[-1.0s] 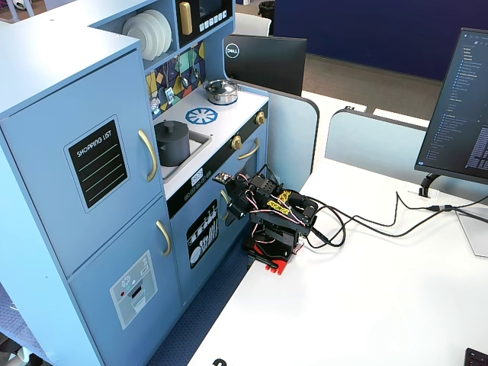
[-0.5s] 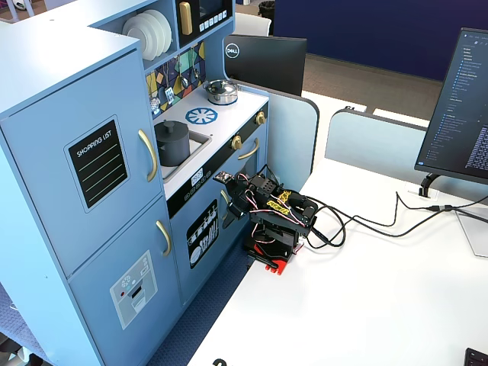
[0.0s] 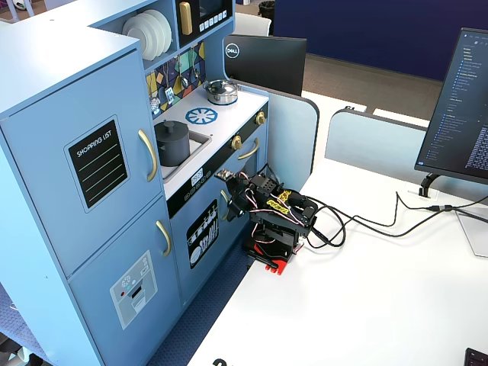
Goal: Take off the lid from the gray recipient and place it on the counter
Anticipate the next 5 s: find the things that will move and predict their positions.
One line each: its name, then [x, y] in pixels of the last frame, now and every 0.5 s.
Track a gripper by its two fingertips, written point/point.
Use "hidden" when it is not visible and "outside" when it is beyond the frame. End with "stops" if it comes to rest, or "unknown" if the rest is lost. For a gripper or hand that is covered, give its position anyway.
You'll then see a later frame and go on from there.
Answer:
gray round lid with knob: [171, 130] [171, 130] [171, 130] [171, 130] [171, 130] [169, 120] [210, 105] [217, 116] [215, 124] stops
black robot gripper: [227, 222]/[222, 219] [200, 166]/[203, 160] [176, 131]/[187, 124] [164, 134]/[172, 125] [161, 133]/[166, 127] [162, 121]/[165, 117] [206, 103]/[210, 101] [212, 114]/[217, 112] [209, 123]/[214, 120] [208, 125]/[215, 122] [205, 122]/[219, 117]

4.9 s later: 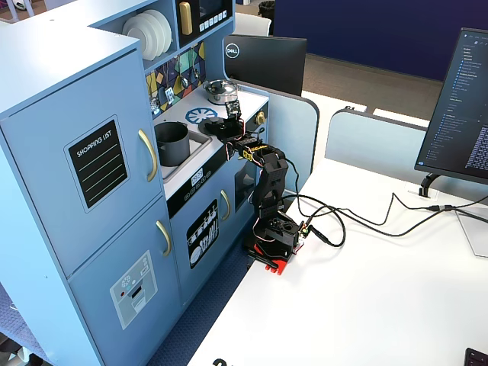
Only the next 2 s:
black robot gripper: [205, 125]/[219, 120] [206, 108]/[218, 105] [214, 149]/[220, 146] [221, 190]/[221, 186] [227, 223]/[223, 218]

